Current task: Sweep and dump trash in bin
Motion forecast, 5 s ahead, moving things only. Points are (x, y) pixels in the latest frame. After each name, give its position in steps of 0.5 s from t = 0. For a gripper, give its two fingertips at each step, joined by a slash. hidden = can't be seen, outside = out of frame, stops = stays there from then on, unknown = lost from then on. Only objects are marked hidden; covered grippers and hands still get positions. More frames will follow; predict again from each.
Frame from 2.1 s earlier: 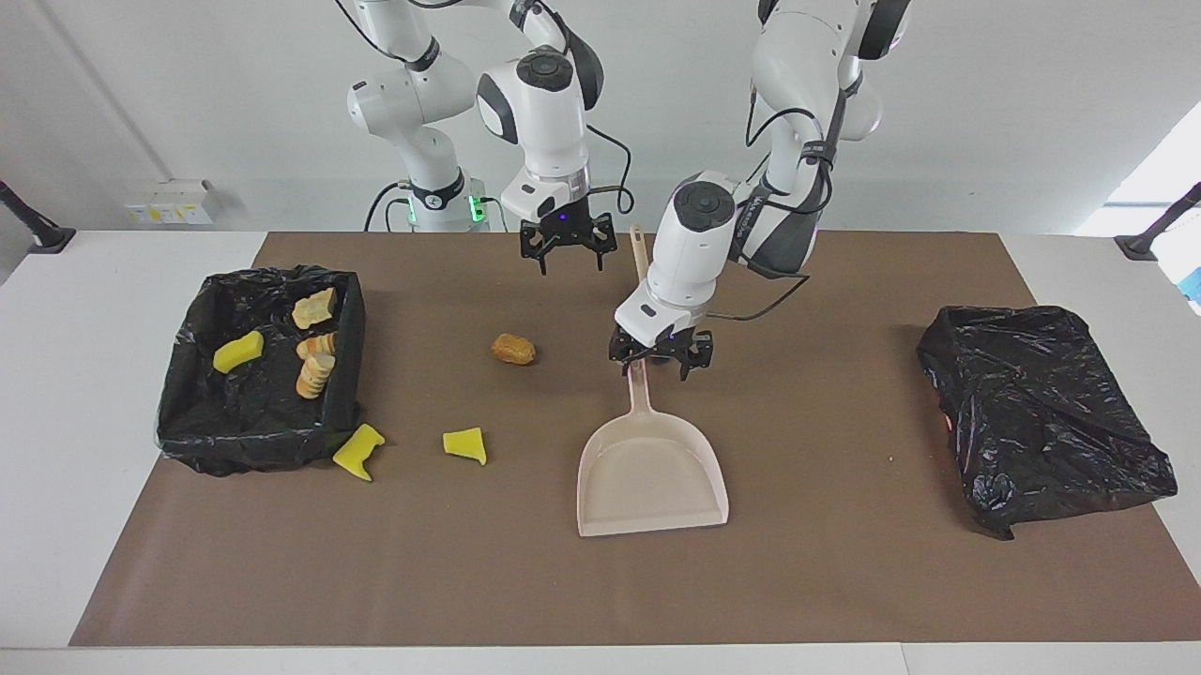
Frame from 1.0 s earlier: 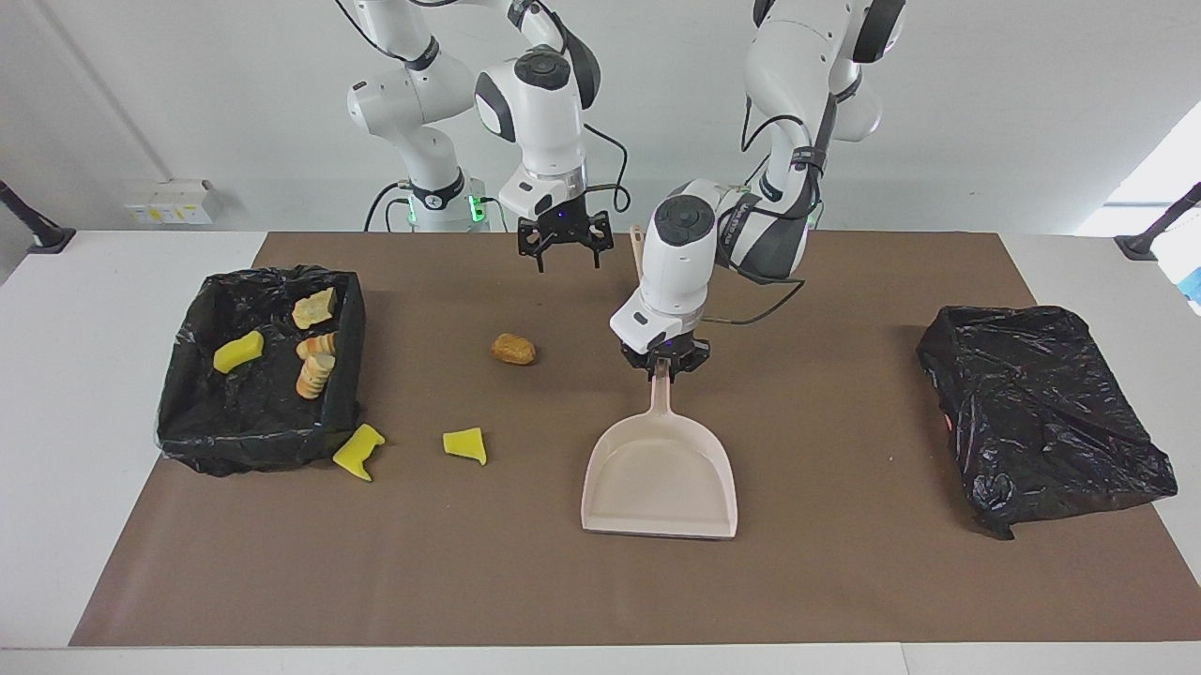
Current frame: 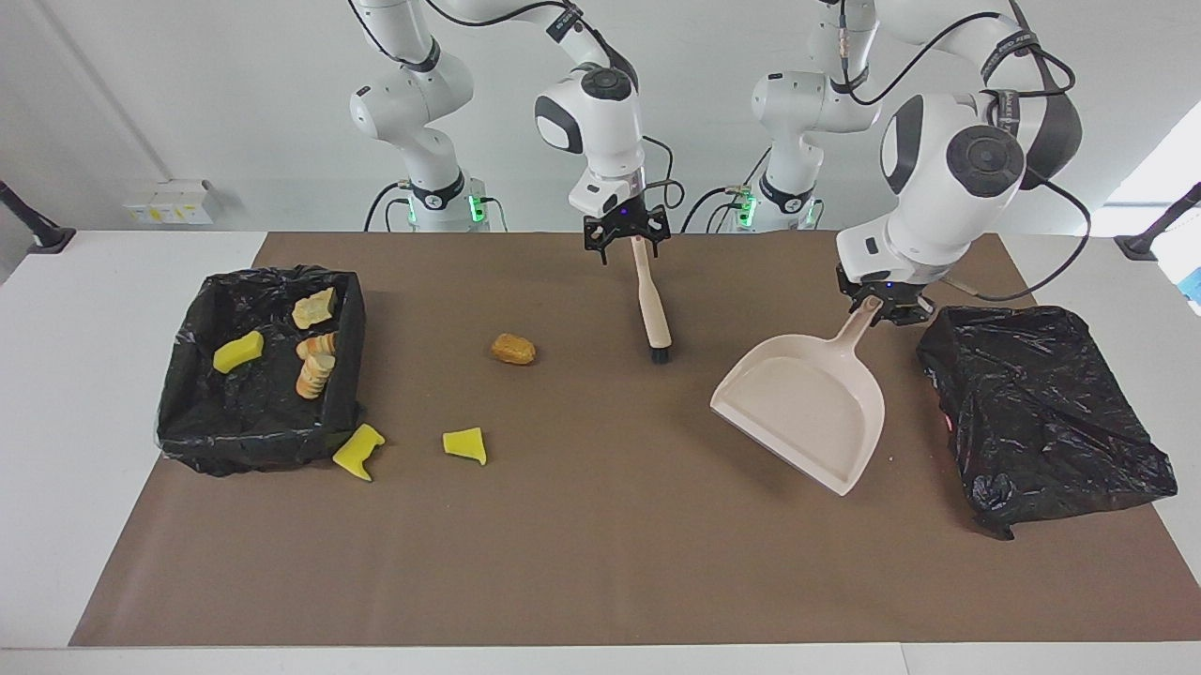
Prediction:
beige dustpan: (803, 401) (818, 379) (820, 371) (813, 375) (789, 373) (752, 376) (691, 373) stops
beige hand brush: (651, 300) (651, 300) (651, 300) (649, 301) (636, 308) (552, 321) (428, 360) (356, 410) (385, 424) (492, 400) (583, 365)
notched yellow sponge piece: (358, 450) (358, 450) (358, 450) (358, 450) (358, 450) (358, 450) (358, 450) (359, 450) (388, 444) (497, 415) (602, 374)
yellow sponge wedge: (465, 444) (465, 444) (465, 444) (465, 444) (465, 444) (465, 444) (465, 444) (465, 444) (475, 445) (526, 440) (627, 412)
robot's left gripper: (858, 311)/(876, 322) (891, 310)/(905, 323) (899, 309)/(912, 323) (898, 316)/(911, 330) (875, 326)/(884, 340) (840, 336)/(848, 351) (772, 328)/(779, 342) stops
robot's right gripper: (609, 262)/(656, 255) (617, 261)/(660, 255) (620, 265)/(654, 260) (627, 268)/(647, 264) (623, 269)/(635, 268) (552, 268)/(566, 269) (433, 303)/(448, 307) (349, 359)/(365, 362) (378, 370)/(393, 371) (485, 349)/(499, 348) (556, 323)/(569, 318)

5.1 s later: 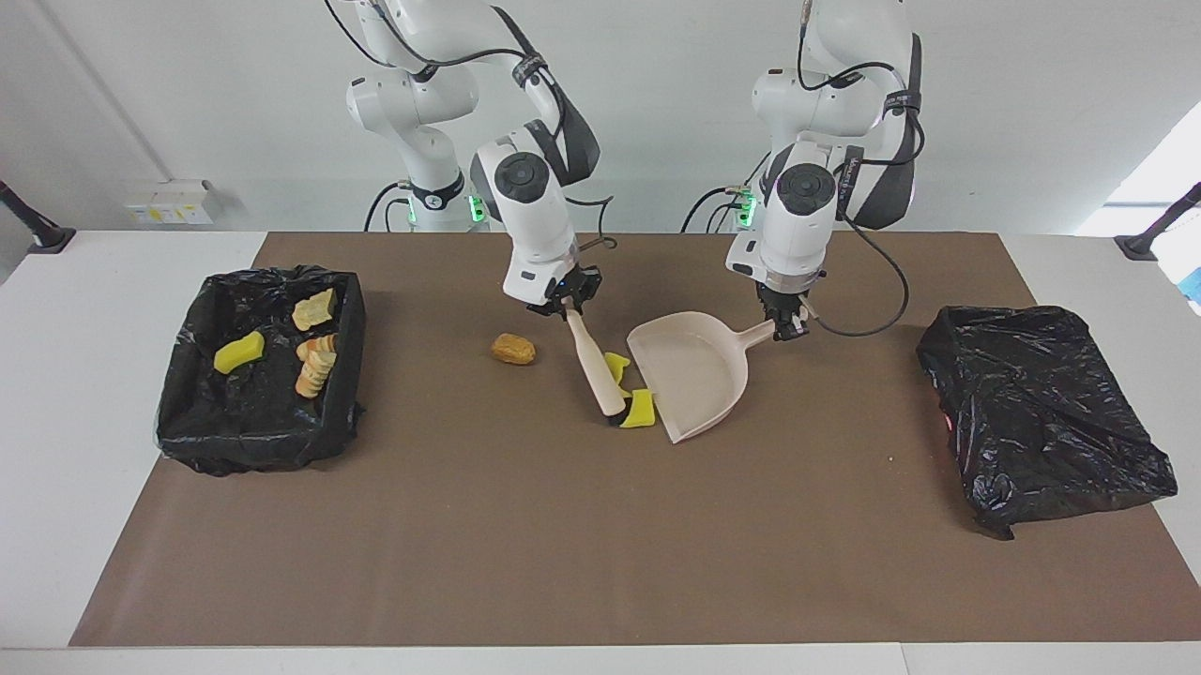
beige dustpan: (692, 371) (692, 371) (692, 372) (689, 373) (689, 373) (689, 373) (689, 373) (691, 377) (719, 389) (813, 378) (927, 360)
beige hand brush: (593, 362) (631, 331) (561, 322) (486, 314) (502, 318) (575, 322) (637, 320) (616, 312) (589, 303) (620, 292) (651, 286)
notched yellow sponge piece: (614, 369) (667, 346) (668, 351) (666, 352) (666, 352) (674, 359) (714, 392) (713, 398) (748, 411) (852, 397) (972, 380)
yellow sponge wedge: (638, 409) (685, 399) (684, 399) (681, 399) (681, 399) (679, 401) (670, 407) (673, 413) (709, 431) (812, 420) (933, 399)
golden-brown nugget: (512, 349) (512, 349) (512, 349) (512, 349) (527, 349) (606, 351) (694, 351) (693, 354) (717, 368) (808, 355) (918, 336)
robot's left gripper: (772, 326)/(780, 339) (772, 326)/(780, 339) (771, 325)/(779, 339) (768, 326)/(777, 339) (768, 326)/(776, 339) (768, 326)/(776, 339) (768, 327)/(777, 340) (765, 326)/(774, 339) (789, 334)/(801, 347) (889, 313)/(904, 326) (982, 290)/(999, 303)
robot's right gripper: (565, 318)/(578, 314) (623, 282)/(636, 275) (535, 269)/(550, 267) (482, 257)/(495, 260) (513, 272)/(525, 275) (584, 276)/(597, 277) (627, 278)/(640, 275) (601, 265)/(614, 262) (576, 254)/(590, 253) (609, 242)/(622, 241) (642, 251)/(654, 250)

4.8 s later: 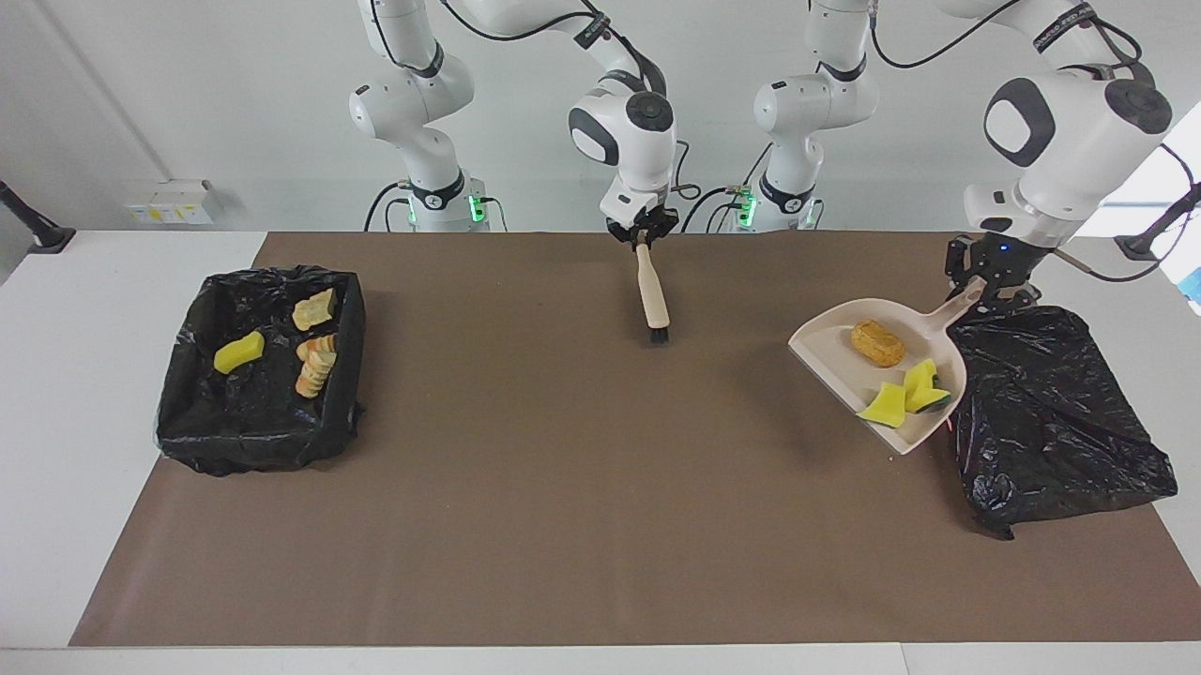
beige dustpan: (884, 366) (1014, 349) (1065, 340) (1092, 332) (1100, 331) (1116, 341) (1143, 350) (1160, 348) (1160, 343) (1073, 348) (943, 357)
notched yellow sponge piece: (925, 386) (1066, 366) (1116, 353) (1140, 344) (1136, 348) (1131, 366) (1121, 383) (1081, 395) (1067, 390) hidden (1066, 390)
yellow sponge wedge: (884, 405) (1032, 387) (1083, 376) (1105, 368) (1094, 368) (1081, 386) (1090, 405) (1110, 404) (1093, 414) hidden (1092, 414)
golden-brown nugget: (876, 341) (1001, 325) (1049, 317) (1075, 310) (1046, 328) (999, 373) (996, 383) (996, 383) (996, 383) (996, 383) hidden
robot's left gripper: (954, 301)/(971, 314) (1073, 272)/(1094, 284) (1130, 259)/(1153, 270) (1161, 234)/(1184, 244) (1181, 239)/outside outside outside outside outside (1174, 243)/(1199, 255) (992, 251)/(1017, 259)
robot's right gripper: (636, 249)/(649, 247) (628, 246)/(661, 244) (577, 238)/(628, 231) (505, 254)/(561, 238) (410, 272)/(473, 256) (343, 276)/(410, 265) (257, 268)/(327, 265) (277, 250)/(343, 249) (258, 248)/(323, 250) (240, 239)/(304, 243) (243, 245)/(310, 246)

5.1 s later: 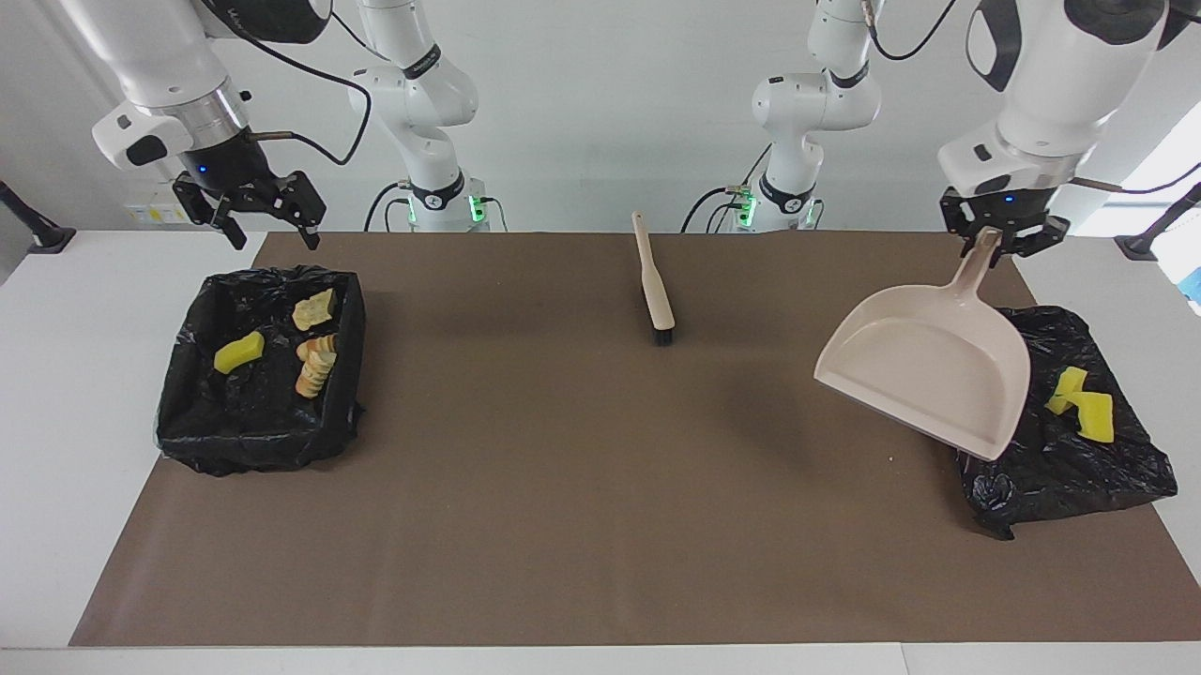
beige dustpan: (929, 358) (788, 381) (697, 410) (652, 425) stops
robot's left gripper: (970, 253)/(994, 261) (803, 280)/(825, 286) (699, 319)/(718, 322) (657, 340)/(674, 344) (654, 346)/(671, 349) (646, 345)/(663, 348) (645, 349)/(662, 351) (639, 351)/(662, 353) (672, 339)/(724, 340) (774, 308)/(829, 315) (842, 267)/(901, 276)

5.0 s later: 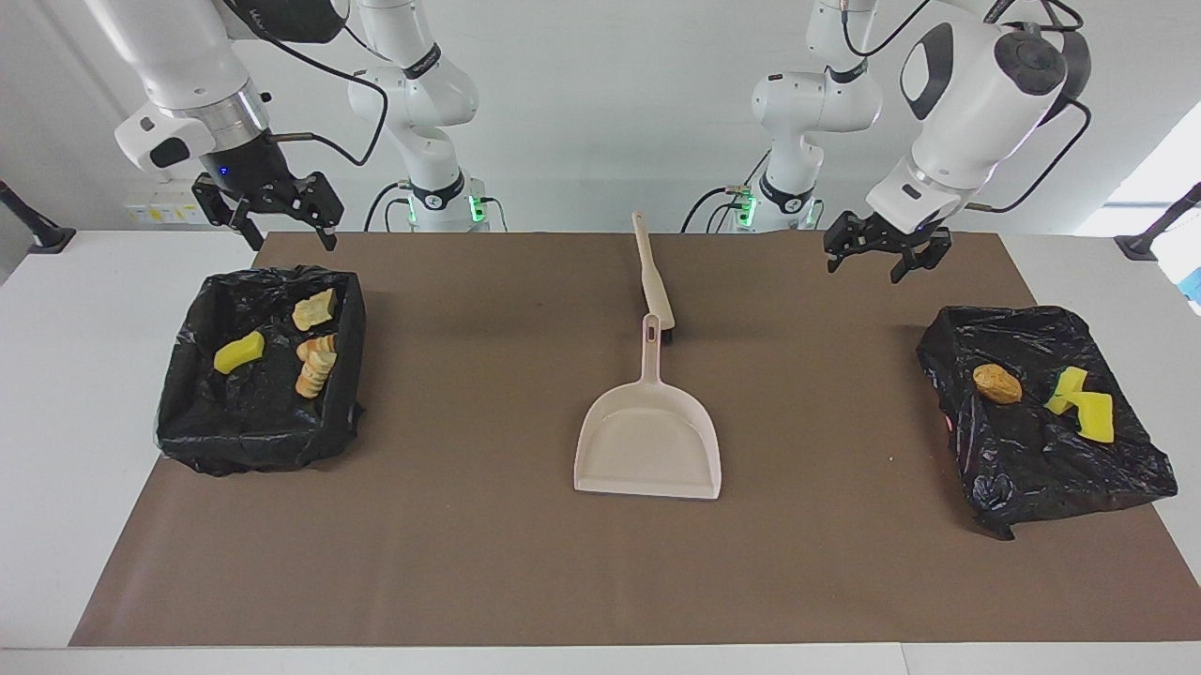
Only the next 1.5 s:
robot's left gripper: (839, 268)/(897, 277) (895, 218)/(958, 227) (894, 206)/(957, 215) (903, 208)/(966, 216)

